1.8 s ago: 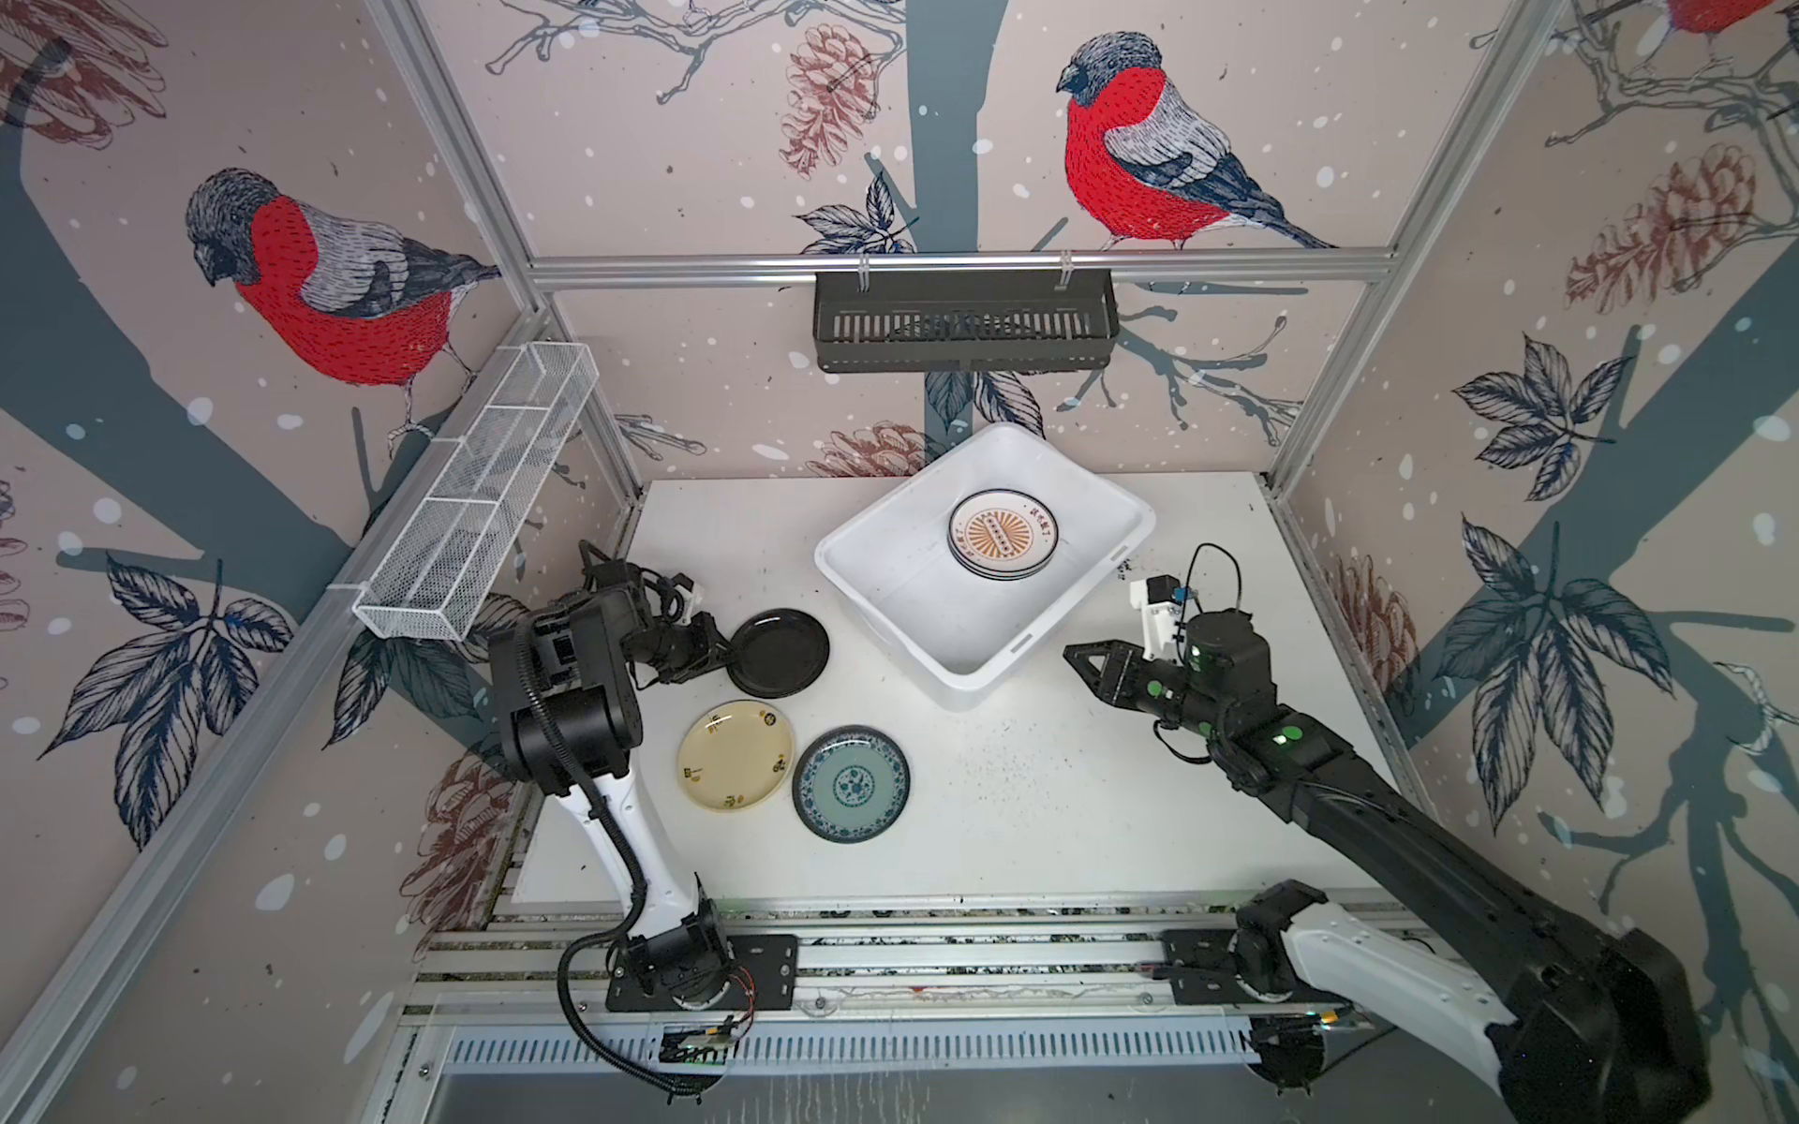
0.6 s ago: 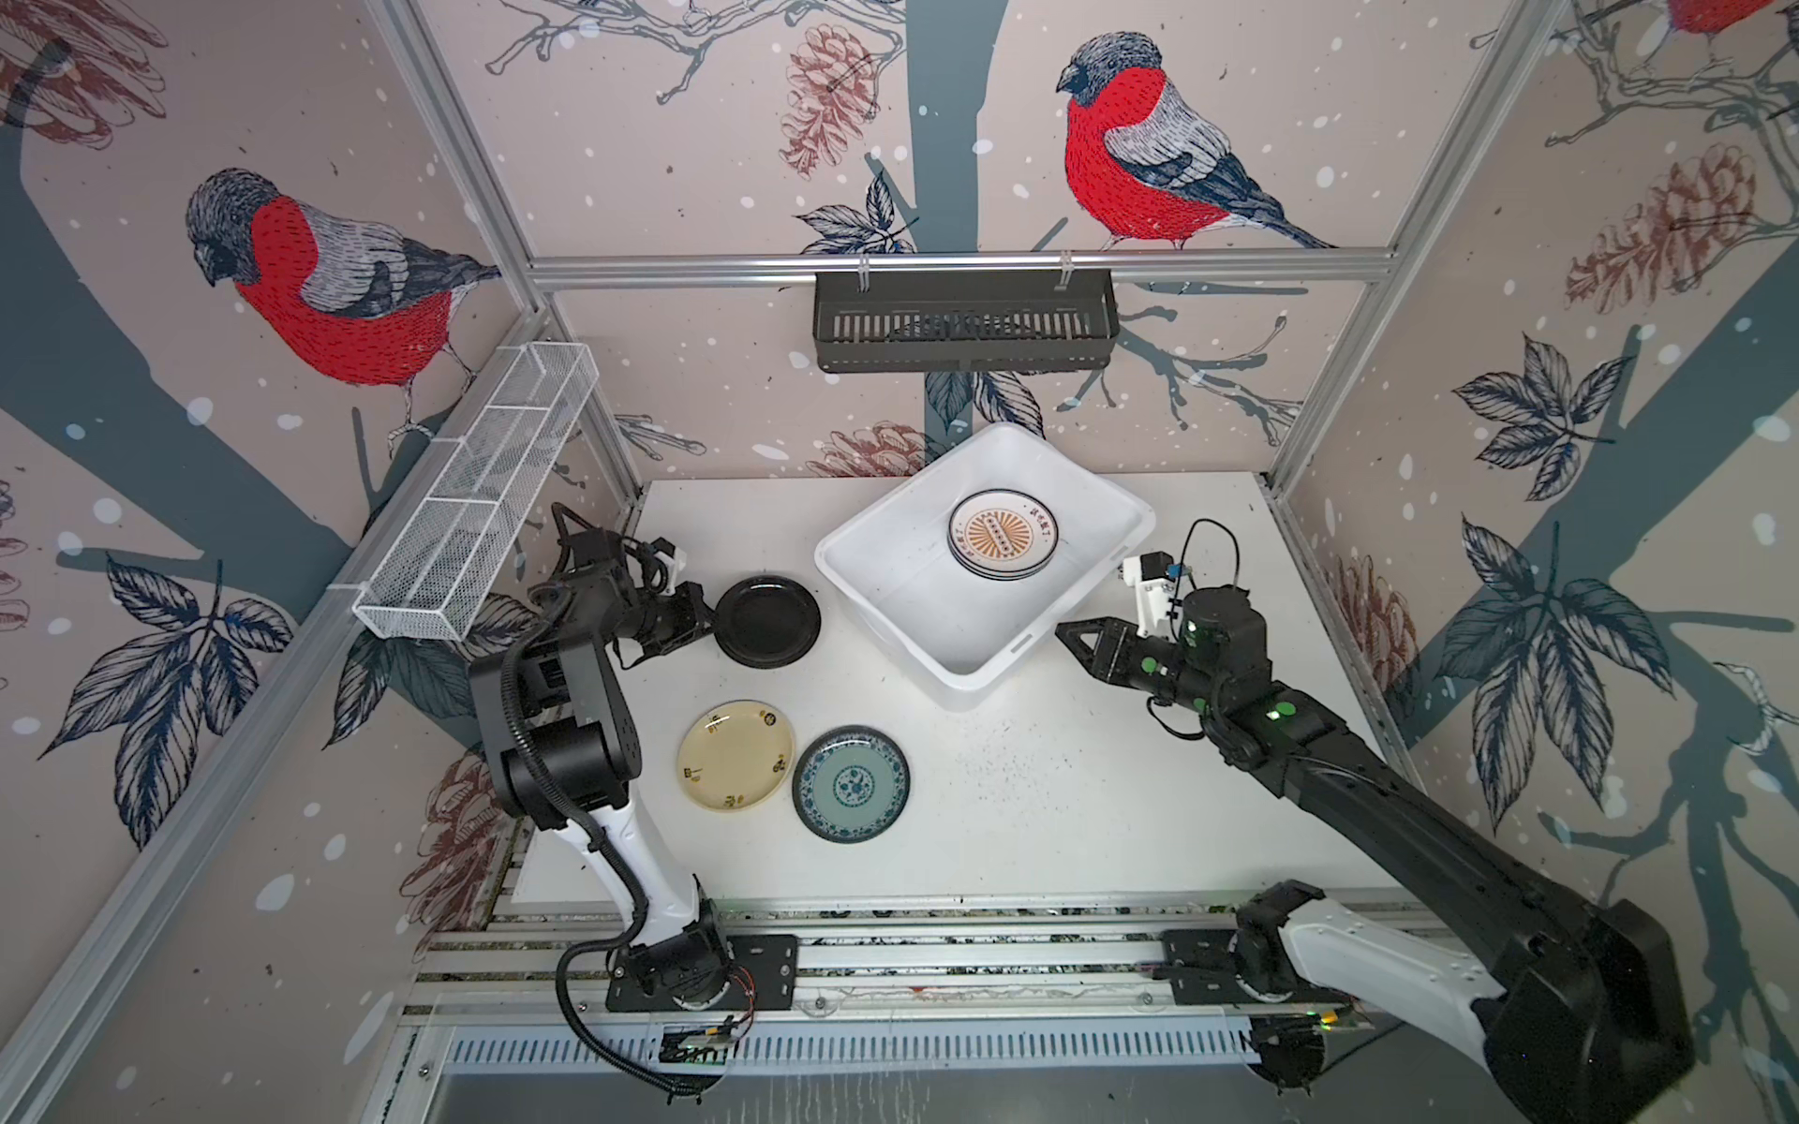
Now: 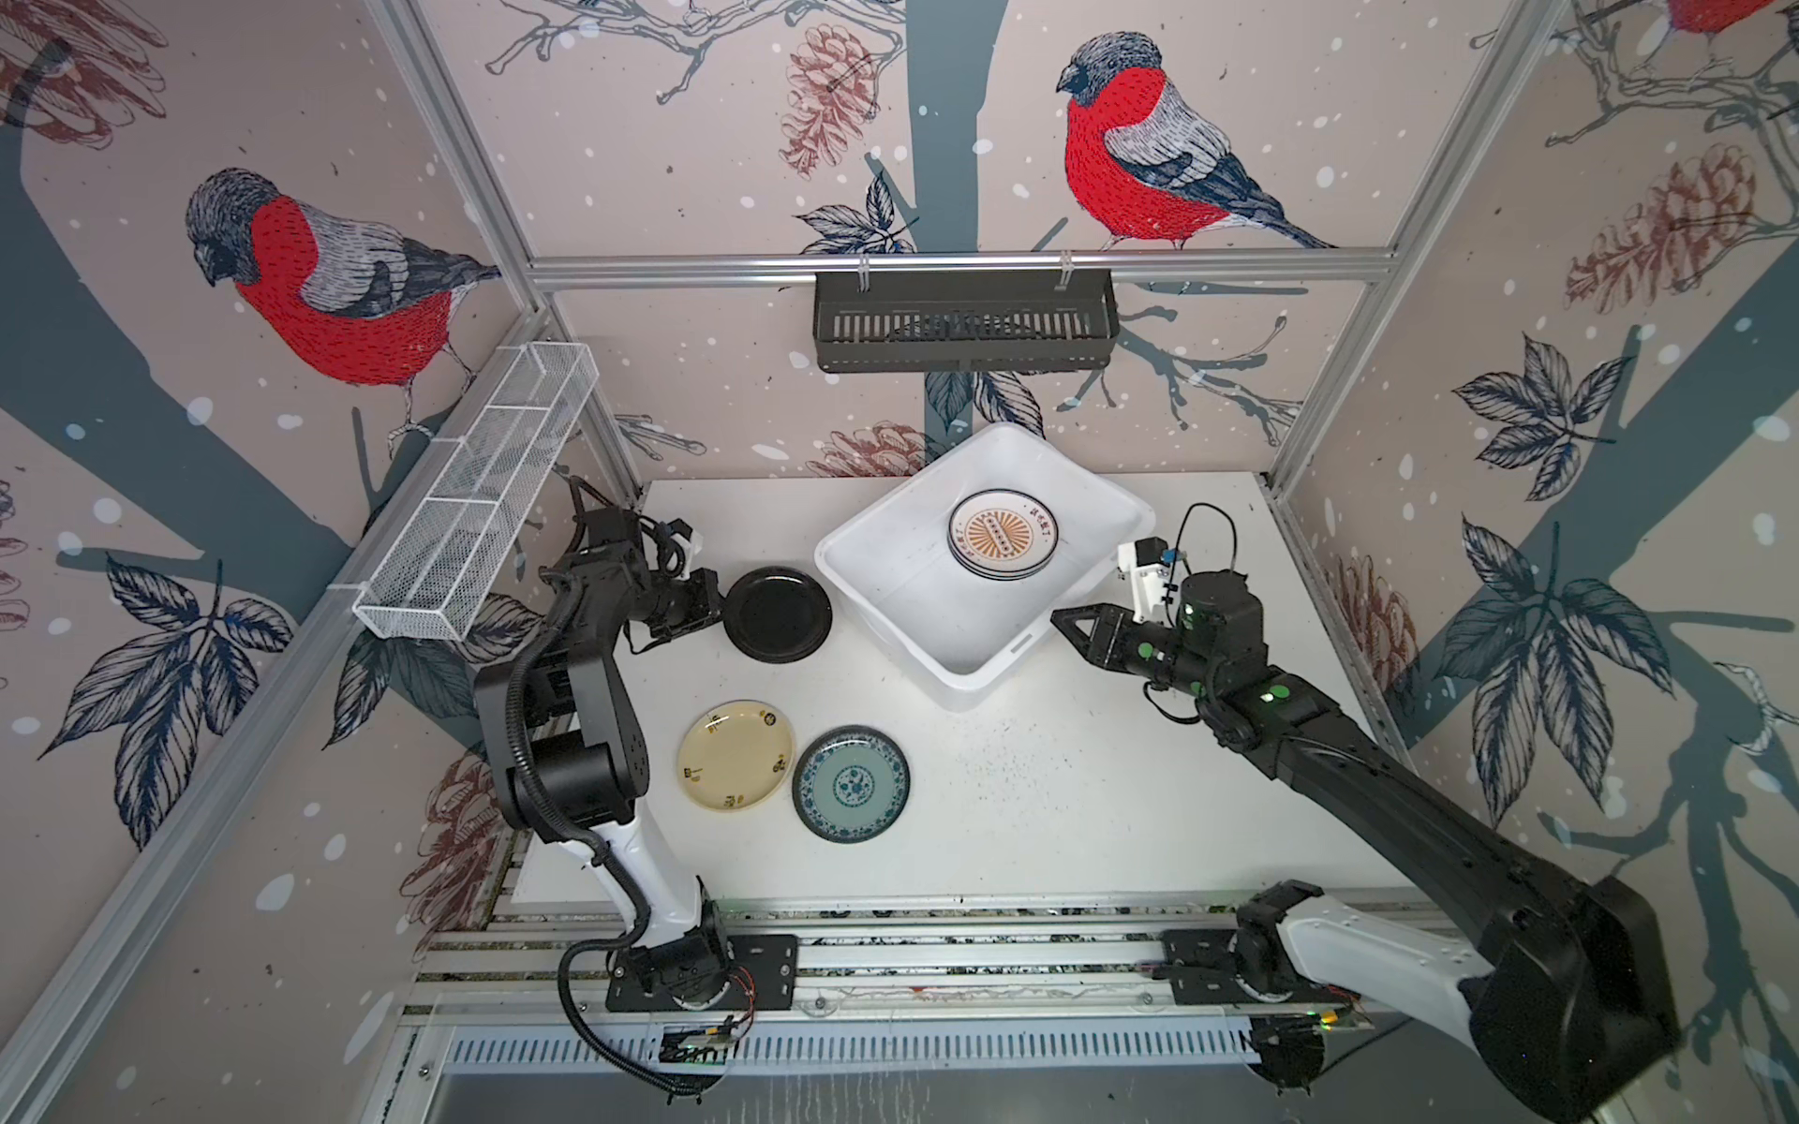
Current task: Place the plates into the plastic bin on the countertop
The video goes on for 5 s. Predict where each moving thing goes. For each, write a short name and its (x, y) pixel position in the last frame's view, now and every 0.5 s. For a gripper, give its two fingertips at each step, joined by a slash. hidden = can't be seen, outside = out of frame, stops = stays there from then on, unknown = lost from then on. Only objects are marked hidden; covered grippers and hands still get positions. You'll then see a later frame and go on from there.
black plate: (776, 613) (759, 593) (748, 556) (781, 520) (874, 531) (885, 542) (892, 546) (897, 548) (902, 540) (947, 511) (941, 535)
robot's left gripper: (729, 612)/(732, 611) (710, 589)/(713, 588) (696, 551)/(699, 550) (728, 512)/(732, 512) (823, 510)/(826, 510) (837, 521)/(840, 521) (845, 524)/(847, 525) (849, 525)/(851, 526) (848, 519)/(860, 523) (802, 494)/(832, 497) (802, 497)/(833, 505)
robot's right gripper: (1055, 615)/(1064, 618) (1051, 605)/(1060, 607) (1039, 588)/(1049, 591) (1007, 561)/(1019, 563) (948, 553)/(963, 552) (941, 548)/(956, 547) (944, 539)/(948, 539) (939, 538)/(943, 538) (948, 534)/(950, 534) (987, 507)/(989, 508) (976, 526)/(978, 527)

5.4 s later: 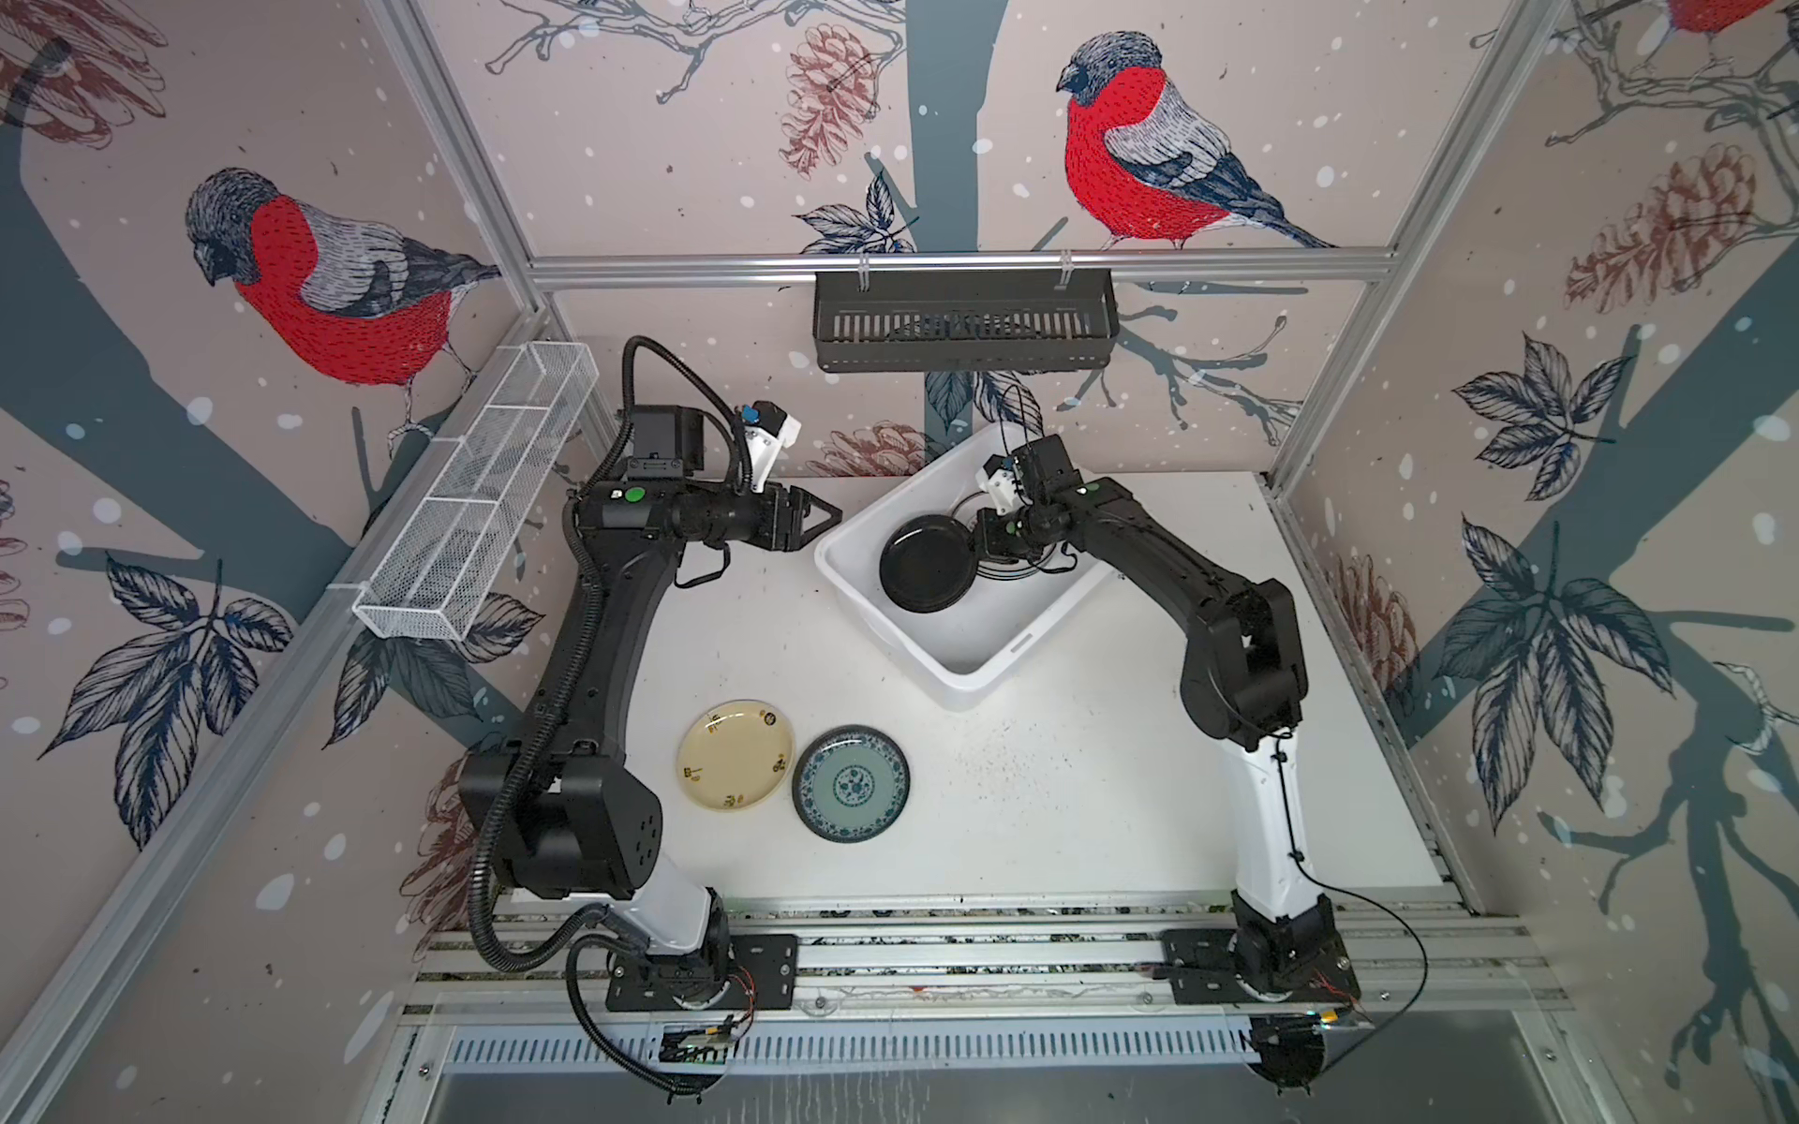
robot's left gripper: (810, 509)/(838, 516) (814, 504)/(842, 512) (818, 504)/(845, 511) (820, 504)/(847, 511) (823, 503)/(849, 510) (824, 503)/(851, 510) (825, 503)/(851, 511) (827, 503)/(852, 511) (823, 497)/(852, 507) (804, 517)/(838, 532) (759, 605)/(789, 620)
robot's right gripper: (962, 551)/(965, 551) (955, 564)/(958, 564) (953, 574)/(955, 574) (951, 579)/(955, 579) (953, 580)/(959, 581) (952, 582)/(960, 584) (955, 581)/(966, 583) (957, 580)/(969, 582) (962, 554)/(974, 556) (976, 520)/(989, 521) (1008, 576)/(1021, 575)

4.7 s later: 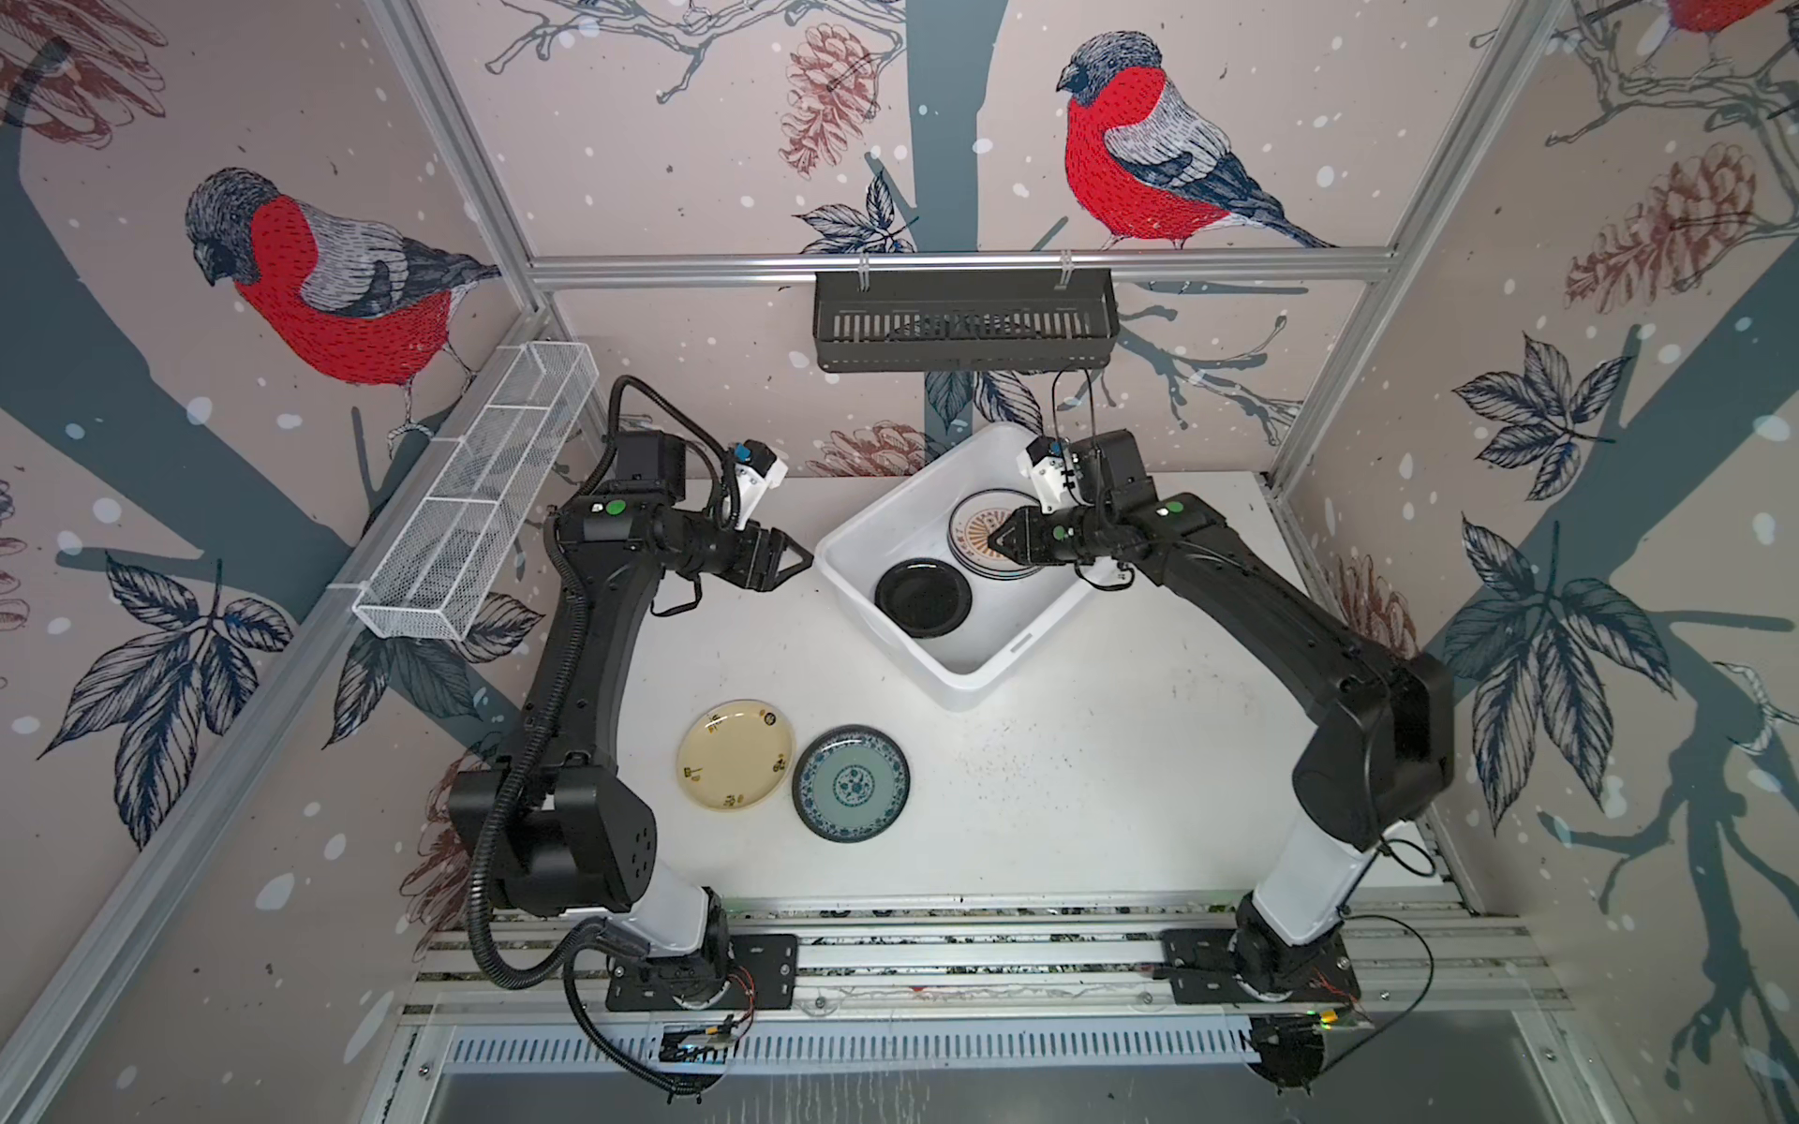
robot's left gripper: (776, 548)/(810, 561) (753, 632)/(782, 649) (704, 675)/(732, 684) (694, 724)/(720, 728) (671, 732)/(696, 733) (683, 737)/(702, 736) (695, 733)/(711, 732) (703, 734)/(712, 733) (707, 732)/(711, 732) (708, 727)/(710, 727) (702, 713)/(704, 713)
robot's right gripper: (989, 543)/(1002, 543) (1014, 582)/(1026, 582) (1015, 600)/(1027, 599) (1009, 603)/(1021, 603) (1000, 611)/(1012, 611) stops

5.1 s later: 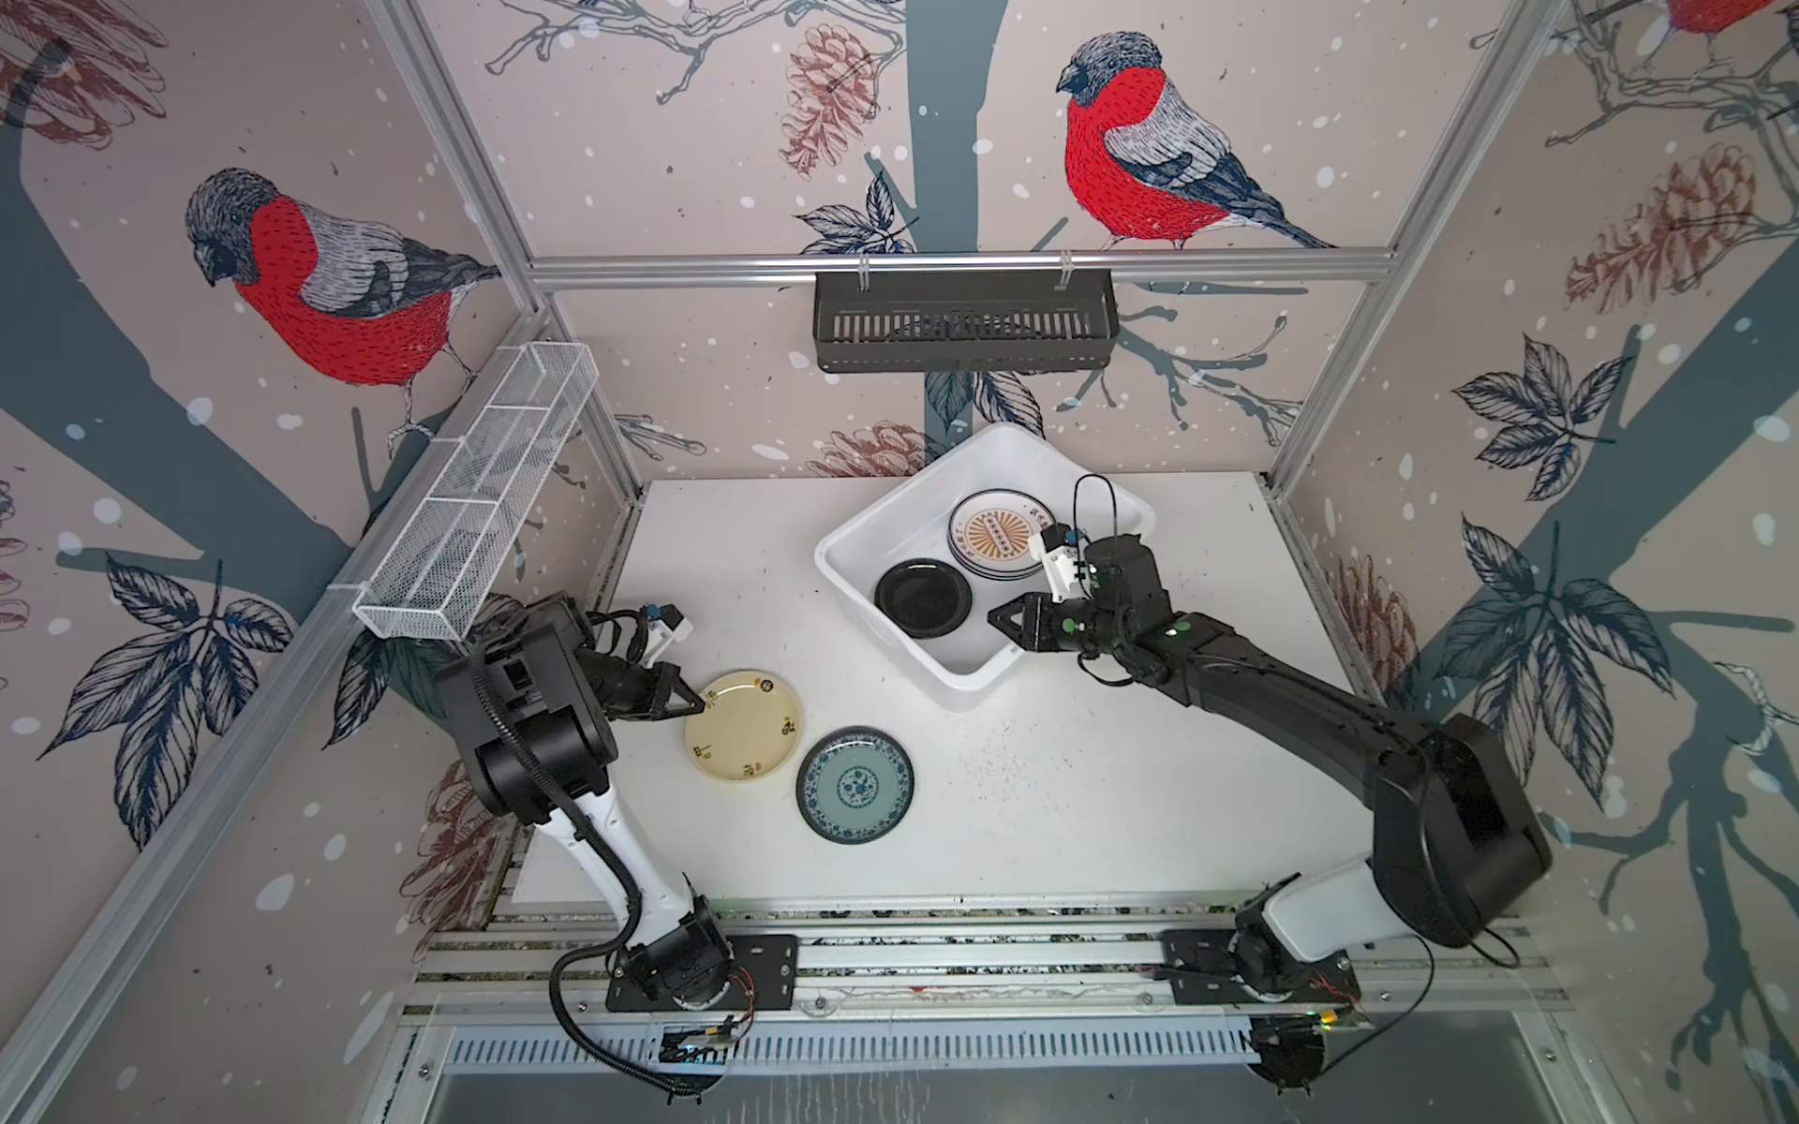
yellow plate: (742, 725) (745, 710) (756, 709) (772, 706) (785, 691) (796, 664) (812, 629) (830, 599) (845, 589) (855, 584) (864, 576)
robot's left gripper: (700, 709)/(702, 709) (702, 696)/(704, 696) (718, 700)/(720, 699) (731, 691)/(732, 691) (749, 675)/(751, 675) (751, 637)/(753, 638) (767, 599)/(769, 600) (787, 569)/(790, 570) (803, 557)/(805, 558) stops
robot's right gripper: (989, 617)/(999, 617) (990, 615)/(999, 615) (989, 611)/(999, 611) (990, 610)/(1000, 610) (991, 607)/(1002, 607) (988, 598)/(1000, 599) (958, 586)/(973, 585) (913, 592)/(928, 589) (900, 588)/(916, 586) stops

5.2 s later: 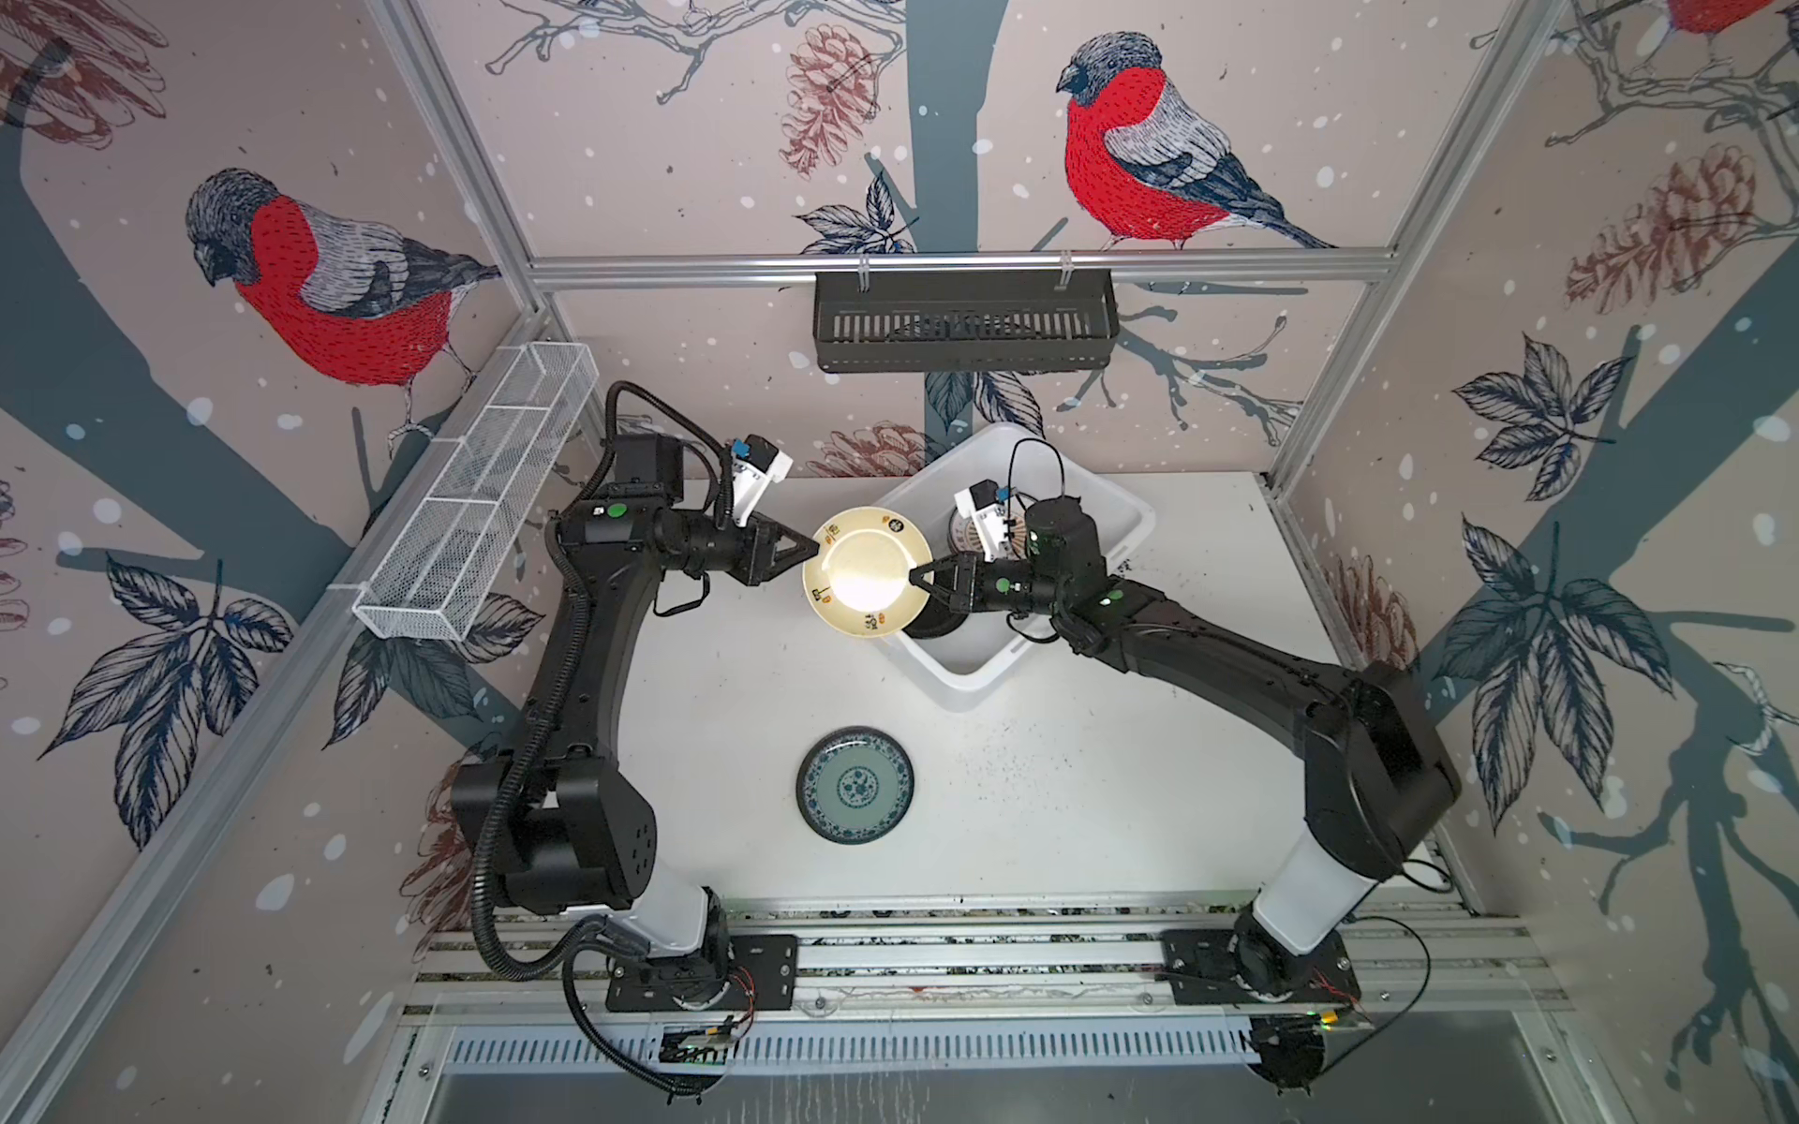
yellow plate: (869, 570) (932, 519) (956, 520) (944, 534) (937, 547) (932, 560) (928, 573) (928, 583) stops
robot's right gripper: (912, 574)/(914, 574) (968, 529)/(970, 530) (995, 518)/(997, 519) (982, 530)/(984, 531) (969, 544)/(971, 544) (964, 558)/(966, 558) (960, 568)/(962, 568) (960, 575)/(963, 576) (960, 584)/(965, 584) stops

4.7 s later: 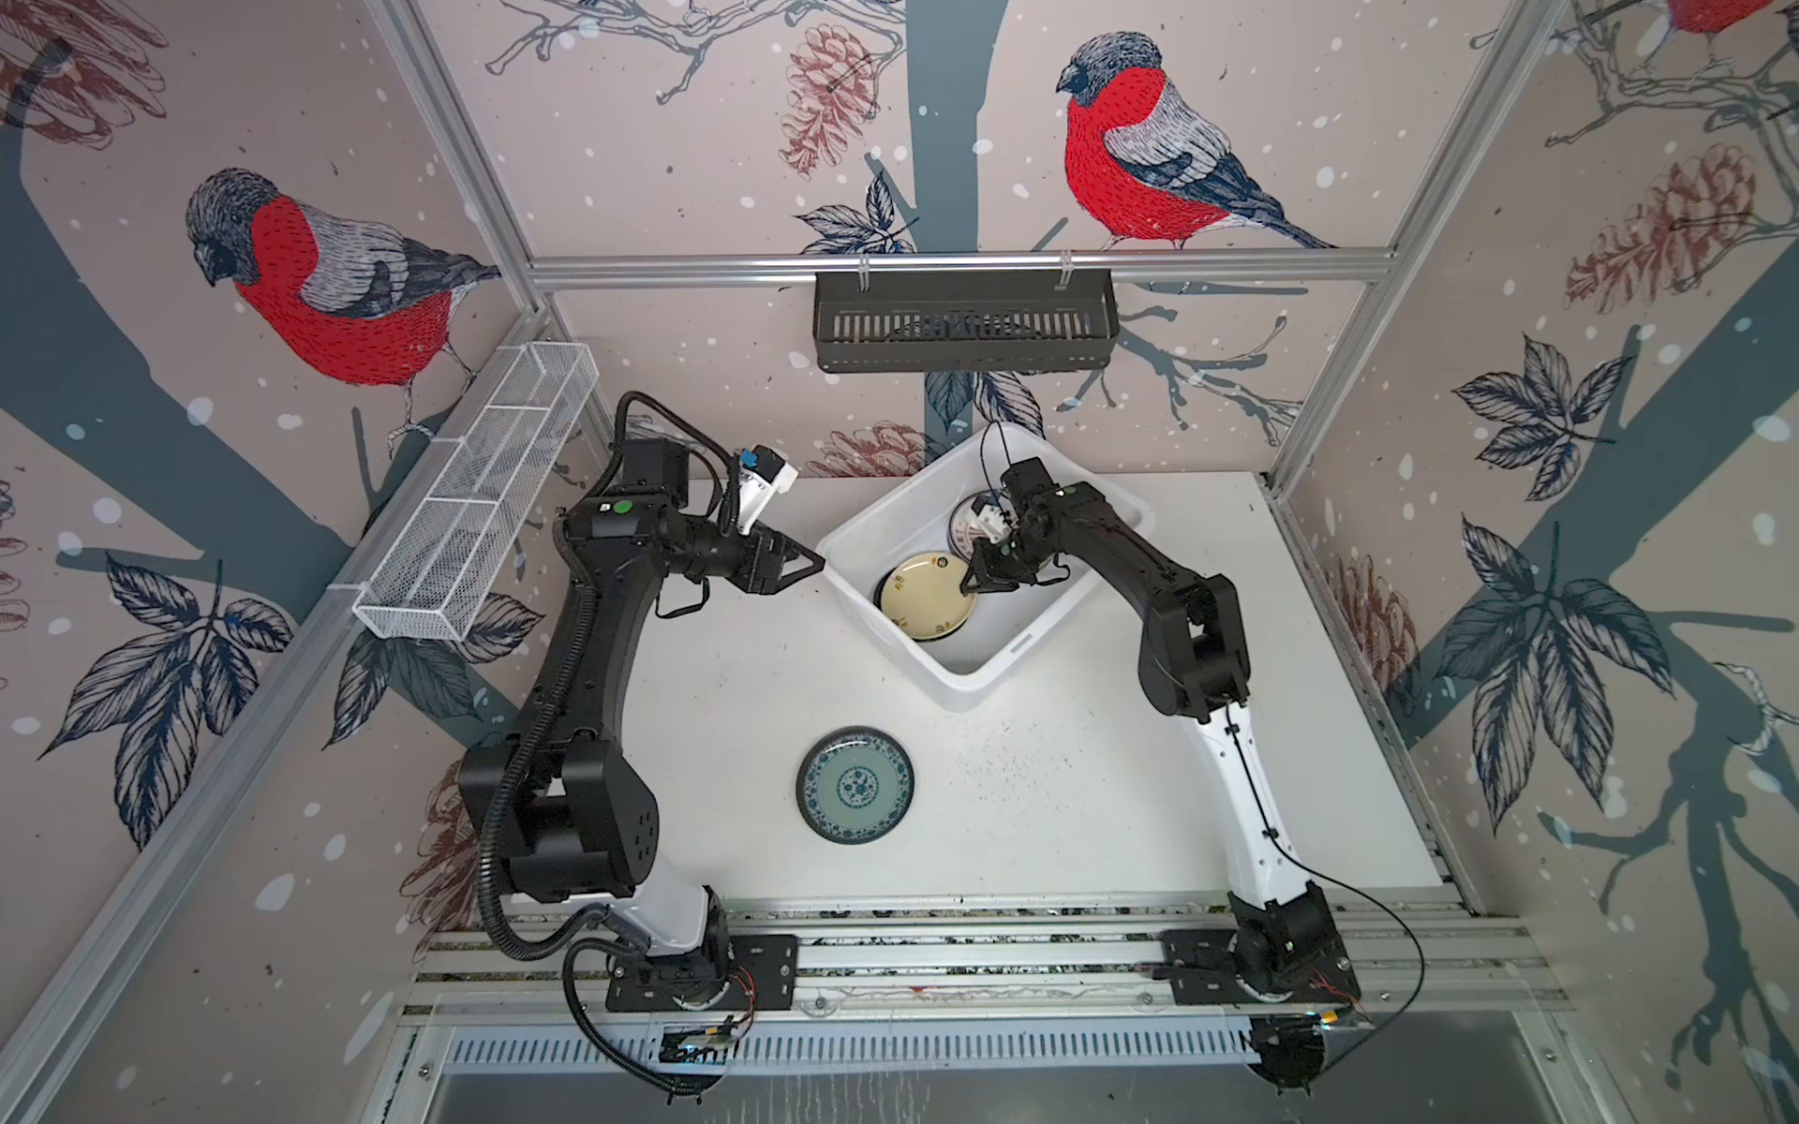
robot's left gripper: (800, 552)/(822, 564) (800, 555)/(822, 567) (801, 557)/(822, 570) (801, 560)/(823, 572) (801, 561)/(823, 574) (801, 561)/(822, 574) (801, 564)/(823, 577) (801, 567)/(823, 579) (795, 574)/(822, 591) (780, 668)/(807, 690) (777, 720)/(803, 740)
robot's right gripper: (960, 590)/(966, 590) (960, 592)/(968, 593) (963, 590)/(973, 591) (964, 590)/(972, 591) (958, 595)/(967, 596) (962, 585)/(973, 586) (959, 591)/(969, 592) (949, 594)/(958, 595) (963, 552)/(974, 552) (1004, 523)/(1016, 523) (1038, 596)/(1051, 595)

